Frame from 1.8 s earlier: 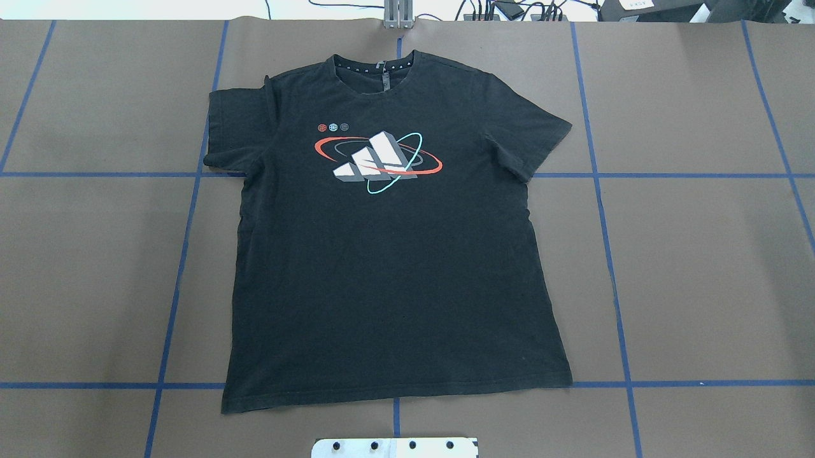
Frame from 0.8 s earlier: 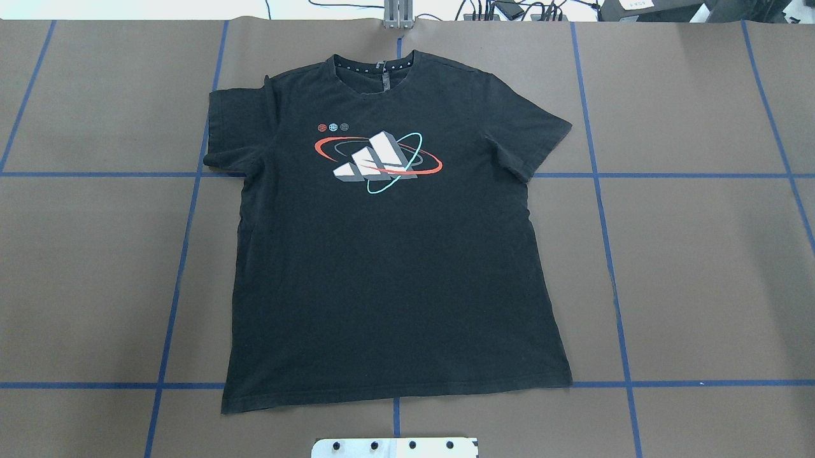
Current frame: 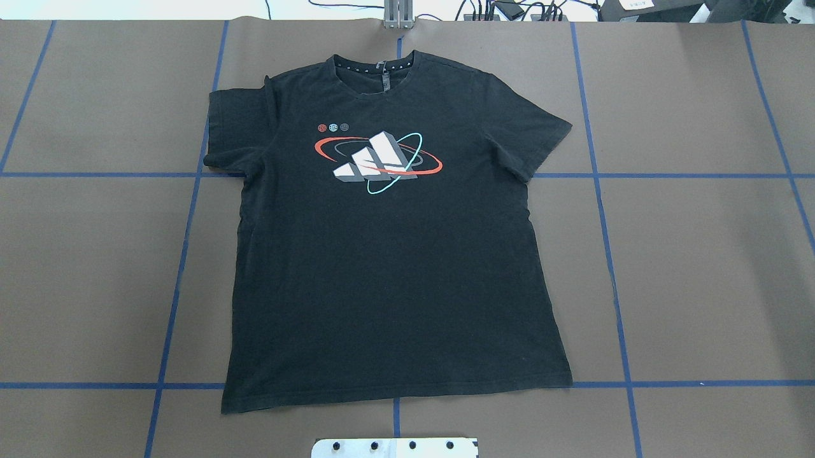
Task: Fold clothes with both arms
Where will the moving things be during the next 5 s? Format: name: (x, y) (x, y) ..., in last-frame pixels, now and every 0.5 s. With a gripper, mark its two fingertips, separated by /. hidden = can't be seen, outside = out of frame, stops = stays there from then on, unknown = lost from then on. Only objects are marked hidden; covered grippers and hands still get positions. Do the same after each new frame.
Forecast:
robot's left gripper: outside outside outside/(28, 72) (16, 49)/(51, 81) (16, 53)/(51, 85) (17, 57)/(52, 89) stops
robot's right gripper: outside outside (784, 115)/outside (656, 93)/(700, 89) (564, 109)/(603, 111) (550, 124)/(585, 126) (545, 126)/(571, 127) (556, 124)/(563, 124) (559, 122)/(559, 122) (547, 108)/(547, 108) (500, 88)/(500, 88)

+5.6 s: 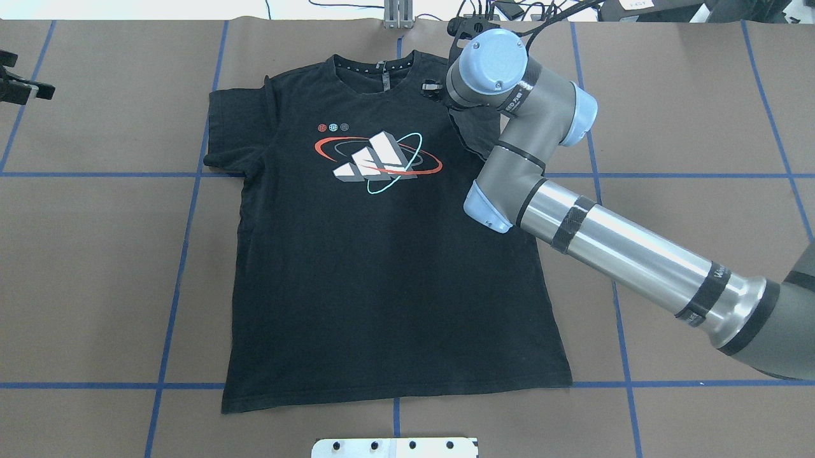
robot's left gripper: (17, 61)/(51, 92) (18, 61)/(52, 91) (63, 44)/(97, 72) (146, 34)/(185, 53) (183, 49)/(221, 65) (195, 71)/(232, 81) (206, 83)/(234, 87) (206, 86)/(230, 89) (206, 88)/(227, 91) (212, 89)/(222, 90) (219, 84)/(219, 84)
robot's right gripper: (447, 100)/(447, 100) (433, 108)/(444, 110) (431, 98)/(472, 104) (497, 83)/(541, 87) (596, 108)/(640, 106) (624, 120)/(668, 116) stops

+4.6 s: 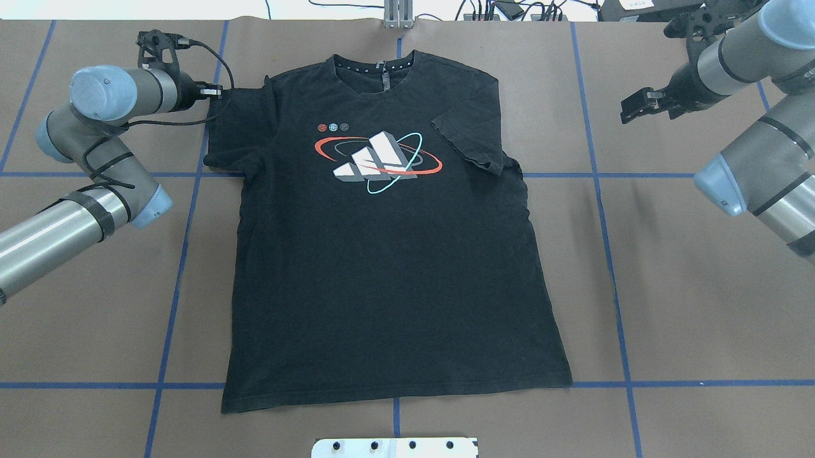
robot's left gripper: (215, 89)/(220, 90) (222, 79)/(222, 79) (236, 68)/(236, 68) (229, 68)/(229, 68) (244, 76)/(244, 76) (315, 93)/(315, 93) (335, 97)/(336, 96) (324, 91)/(354, 89) (289, 110)/(332, 111) (236, 165)/(277, 168) (177, 255)/(219, 257)
robot's right gripper: (623, 119)/(667, 115) (623, 119)/(666, 115) (622, 119)/(666, 115) (622, 118)/(666, 115) (622, 118)/(666, 114) (623, 119)/(667, 115) (623, 119)/(667, 115) (621, 117)/(665, 114) (606, 120)/(651, 121) (569, 172)/(616, 177) (552, 265)/(602, 269)

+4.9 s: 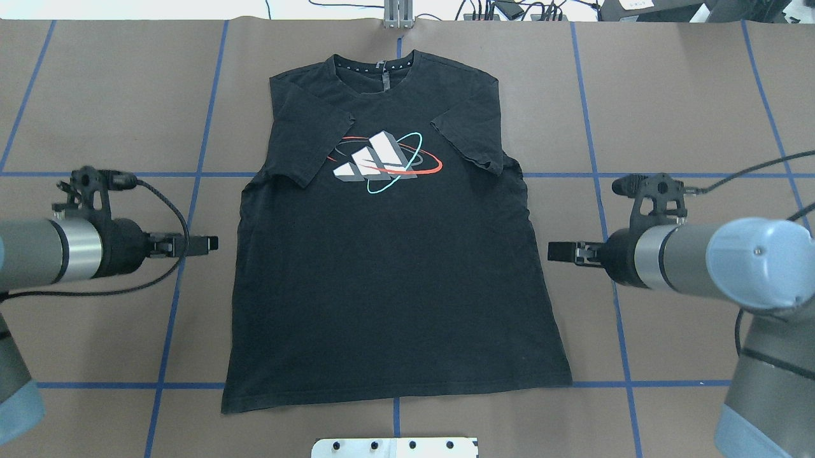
robot's left gripper: (177, 236)/(219, 239) (180, 339)/(224, 341) (186, 403)/(229, 403) (210, 414)/(246, 414) (217, 415)/(245, 414) (221, 412)/(243, 412) (223, 406)/(238, 405) (222, 405)/(236, 404) (223, 406)/(234, 405) (229, 405)/(230, 405) (232, 404)/(233, 404)
robot's right gripper: (551, 248)/(600, 253) (559, 325)/(610, 326) (554, 353)/(605, 352) (552, 356)/(604, 355) (552, 357)/(604, 355) (552, 357)/(603, 355) (551, 357)/(603, 355) (551, 357)/(603, 355) (551, 357)/(603, 355) (552, 357)/(604, 355) (554, 367)/(607, 368)

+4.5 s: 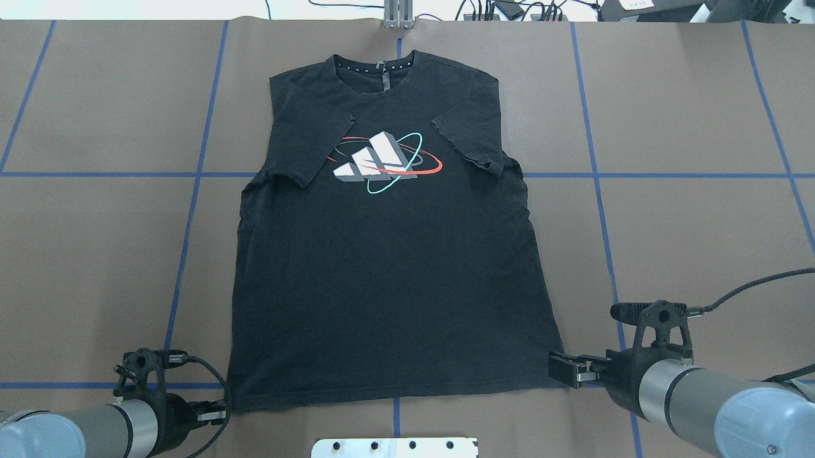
black printed t-shirt: (391, 240) (391, 240) (391, 240) (391, 240) (391, 240) (391, 240) (391, 240) (391, 240) (391, 240) (391, 257) (392, 288)
robot's left gripper: (229, 405)/(230, 405) (232, 404)/(233, 404) (236, 403)/(237, 403) (237, 403)/(238, 403) (238, 404)/(238, 403) (238, 404)/(238, 404) (238, 404)/(238, 404) (238, 404)/(238, 404) (238, 404)/(238, 404) (234, 406)/(234, 406) (200, 428)/(200, 428)
robot's right gripper: (552, 357)/(604, 355) (554, 367)/(607, 368) (554, 386)/(603, 384) (548, 388)/(586, 386) (555, 378)/(582, 377) (558, 376)/(581, 375) (560, 377)/(574, 376) (559, 376)/(571, 375) (563, 372)/(567, 372) (559, 368)/(561, 368) (572, 404)/(573, 404)

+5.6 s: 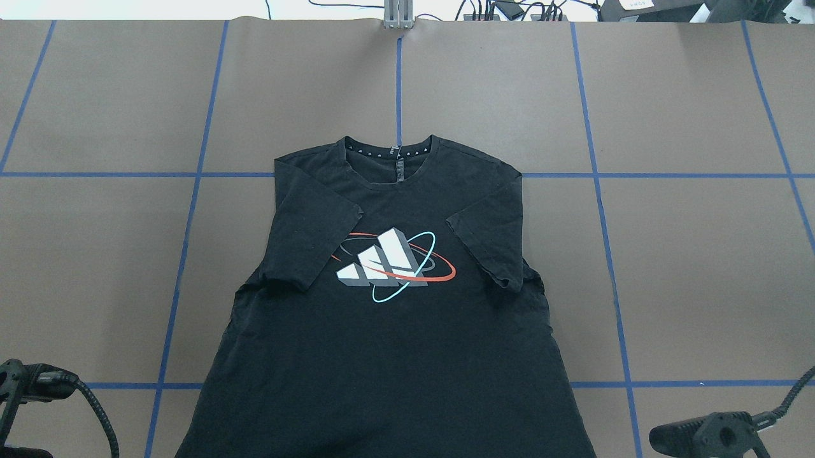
black printed t-shirt: (392, 323) (393, 315) (393, 278) (388, 255) (388, 245) (387, 237) (388, 226) (384, 216) (377, 207) (374, 199) (373, 198)
robot's left gripper: outside (182, 422)/(182, 422) (220, 266)/(220, 266) (241, 188)/(242, 188) (249, 160)/(250, 160) (256, 147)/(256, 147) (261, 142)/(261, 142) (244, 135)/(245, 135) (233, 113)/(233, 113) (227, 109)/(227, 109) (226, 111)/(227, 112)
robot's right gripper: outside (604, 436)/(606, 436) (559, 340)/(560, 340) (538, 258)/(539, 258) (514, 184)/(515, 184) (507, 133)/(508, 133) (505, 116)/(506, 116) (512, 118)/(512, 118) (514, 118)/(515, 118) (520, 120)/(521, 120) (521, 125)/(522, 125)

